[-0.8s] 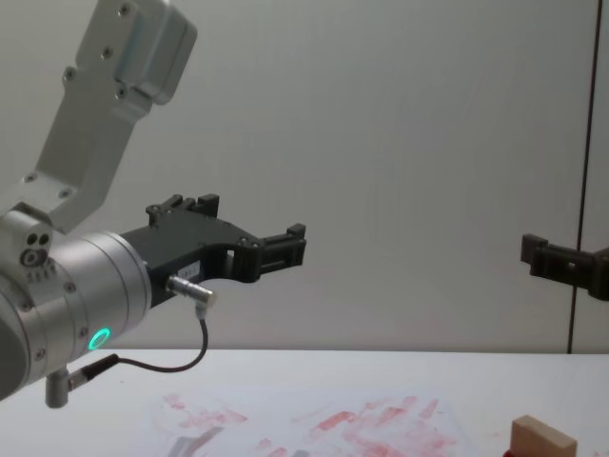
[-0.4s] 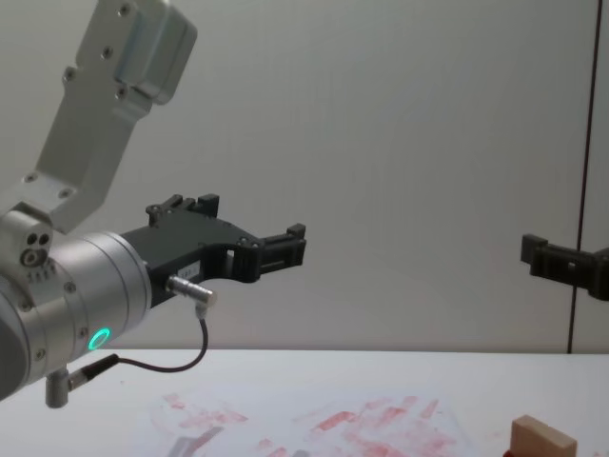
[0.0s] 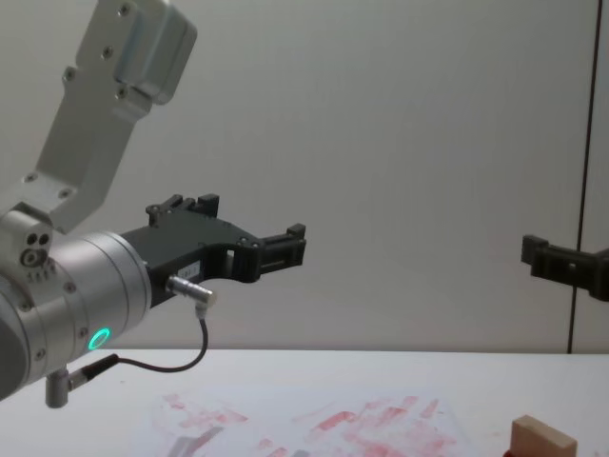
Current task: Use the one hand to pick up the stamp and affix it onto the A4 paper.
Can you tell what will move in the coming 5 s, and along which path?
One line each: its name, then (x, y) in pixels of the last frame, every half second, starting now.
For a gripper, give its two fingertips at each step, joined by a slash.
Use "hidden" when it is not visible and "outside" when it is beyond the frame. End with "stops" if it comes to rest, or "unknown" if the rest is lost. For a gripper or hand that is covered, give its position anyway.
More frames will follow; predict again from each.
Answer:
wooden block stamp: (543, 445) (543, 445) (543, 445) (543, 445) (543, 445) (543, 445) (512, 411) (478, 404) (454, 427) (445, 445) (443, 455)
right gripper: (531, 248)/(607, 228) (564, 298)/(607, 273) (555, 369)/(607, 339) (540, 434)/(607, 400) (524, 445)/(576, 420) (513, 447)/(546, 433) (486, 410)/(516, 399) (455, 401)/(483, 390) (432, 424)/(459, 412) (425, 443)/(451, 431) (423, 452)/(449, 440)

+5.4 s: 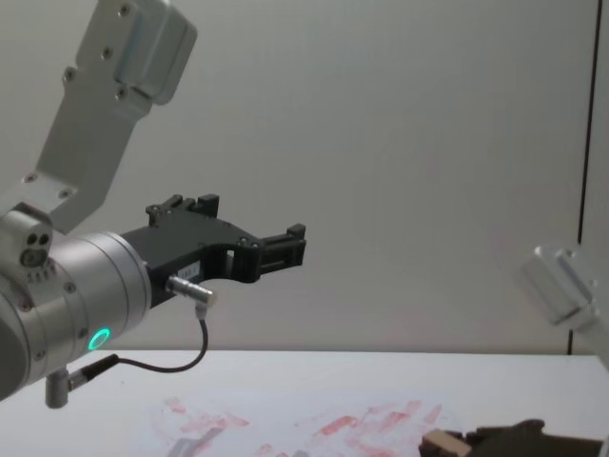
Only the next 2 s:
wooden block stamp: (446, 455) (471, 384) (517, 390) (548, 427) (554, 443)
right gripper: (426, 454)/(453, 443) (450, 380)/(478, 370) (493, 387)/(522, 376) (520, 425)/(553, 412) (515, 441)/(561, 419)

